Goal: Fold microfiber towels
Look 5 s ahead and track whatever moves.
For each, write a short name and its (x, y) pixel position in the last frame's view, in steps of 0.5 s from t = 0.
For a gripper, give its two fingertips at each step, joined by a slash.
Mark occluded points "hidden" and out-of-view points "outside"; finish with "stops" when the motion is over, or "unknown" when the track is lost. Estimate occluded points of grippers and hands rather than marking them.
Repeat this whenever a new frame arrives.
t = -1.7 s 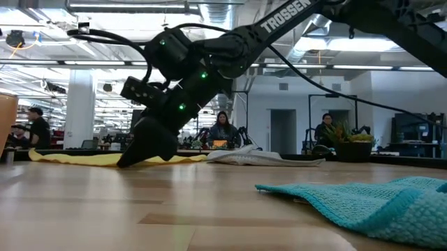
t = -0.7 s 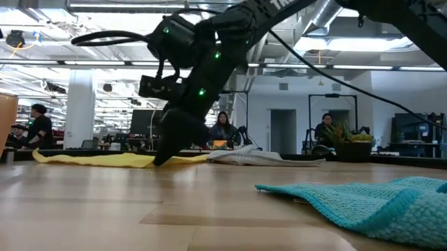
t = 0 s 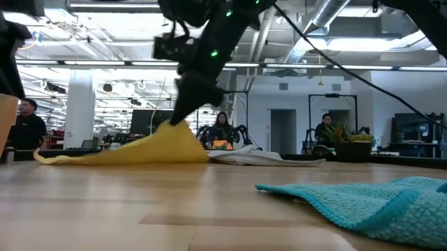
yellow microfiber towel: (145, 149) (149, 139) (149, 136) (146, 129) (143, 127) (141, 127) (138, 127) (137, 127) (135, 127) (135, 126) (138, 123)
robot's left gripper: (22, 99)/(14, 104) (57, 126)/(50, 133) (70, 136)/(64, 144) (74, 138)/(68, 146) (85, 132)/(79, 138) (97, 131)/(96, 137) (67, 144)/(64, 151) (53, 145)/(48, 151) (42, 139)/(42, 140) (62, 115)/(62, 115) (87, 79)/(87, 79)
robot's right gripper: (174, 123)/(174, 122) (169, 94)/(169, 94) (170, 92)/(170, 91) (168, 70)/(168, 70) (171, 71)/(171, 71) (171, 71)/(171, 71) (172, 72)/(172, 72) (172, 72)/(172, 72) (178, 78)/(178, 78) (194, 88)/(194, 88) (211, 79)/(212, 79)

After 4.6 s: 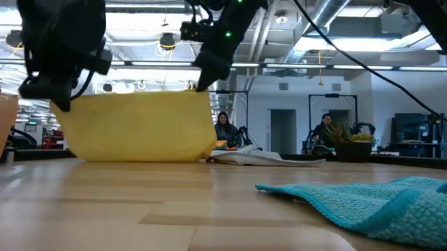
yellow microfiber towel: (135, 126) (139, 123) (142, 119) (145, 116) (151, 130) (155, 140) (156, 147) (157, 162) stops
robot's left gripper: (64, 108)/(64, 108) (89, 74)/(89, 74) (59, 70)/(59, 70) (58, 69)/(58, 69) (70, 97)/(70, 97) (84, 114)/(84, 114) (87, 114)/(88, 115) stops
robot's right gripper: (200, 90)/(200, 89) (216, 77)/(216, 77) (233, 75)/(233, 74) (236, 80)/(236, 80) (233, 105)/(233, 104) (235, 120)/(235, 119) (234, 123)/(234, 121) (236, 126)/(233, 121) (255, 155)/(245, 149) (250, 163)/(240, 156) (248, 167)/(242, 160)

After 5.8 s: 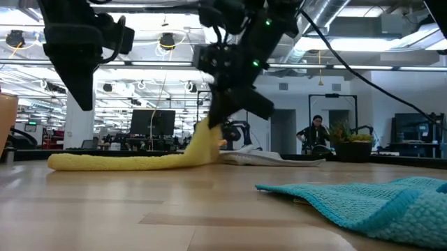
yellow microfiber towel: (148, 155) (135, 147) (125, 140) (116, 141) (108, 145) (104, 149) (100, 154) (96, 158) (96, 158) (99, 158) (102, 158)
robot's left gripper: (85, 110)/(86, 110) (77, 79)/(81, 75) (70, 76)/(73, 71) (69, 77)/(72, 71) (67, 77)/(70, 71) (66, 77)/(69, 72) (64, 77)/(67, 72) stops
robot's right gripper: (208, 127)/(208, 127) (173, 101)/(173, 101) (159, 84)/(159, 84) (143, 77)/(143, 77) (118, 92)/(118, 91) (107, 111)/(108, 109) (95, 117)/(97, 108) (114, 131)/(118, 115) (131, 135)/(134, 131) (108, 137)/(112, 133) (121, 168)/(126, 162)

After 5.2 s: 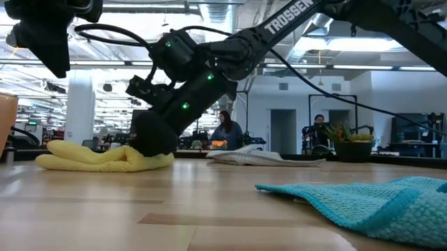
yellow microfiber towel: (104, 158) (108, 155) (112, 148) (89, 102) (66, 56) (34, 29) (28, 39) (26, 57) (29, 87) (28, 93) (27, 98)
robot's left gripper: (62, 77)/(64, 72) (59, 78)/(61, 72) (63, 78)/(65, 72) (71, 53)/(73, 49) (73, 29)/(75, 22) (70, 28)/(70, 20) (69, 28)/(70, 20) (69, 28)/(70, 20) (65, 28)/(65, 20) (47, 23)/(43, 12) (2, 21)/outside
robot's right gripper: (127, 171)/(131, 166) (130, 167)/(130, 166) (127, 135)/(127, 135) (120, 88)/(120, 88) (80, 3)/(81, 3) outside outside outside outside outside/(24, 10) (4, 3)/(32, 17)

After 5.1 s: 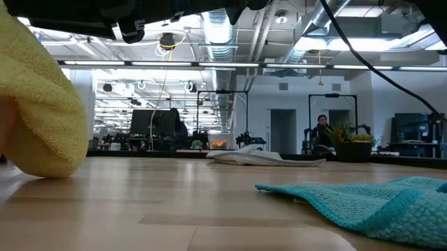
yellow microfiber towel: (27, 99) (27, 99) (27, 99) (27, 99) hidden hidden hidden (1, 93) (1, 89) (1, 83) (1, 77)
robot's left gripper: (6, 32)/outside (18, 29)/outside (23, 45)/outside outside outside outside outside outside outside (29, 87)/(24, 83) outside
robot's right gripper: (5, 4)/(32, 18) (4, 3)/(32, 17) (4, 4)/(31, 17) (7, 6)/(33, 18) (79, 28)/(89, 30) (91, 44)/(99, 43) (94, 48)/(102, 46) (98, 53)/(105, 51) (105, 61)/(112, 59) (120, 71)/(124, 69) (137, 58)/(139, 57)

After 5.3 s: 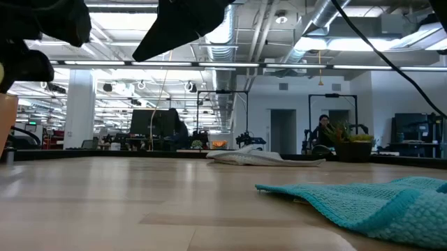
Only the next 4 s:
robot's left gripper: outside outside outside outside outside outside outside (94, 44)/(90, 38) (123, 62)/(124, 61)
robot's right gripper: (138, 58)/(140, 57) (139, 59)/(140, 58) (142, 62)/(142, 60) (146, 67)/(146, 64) (147, 48)/(142, 54) (142, 31)/(135, 44) (180, 32)/(172, 43) (262, 99)/(254, 98) (285, 136)/(283, 131)

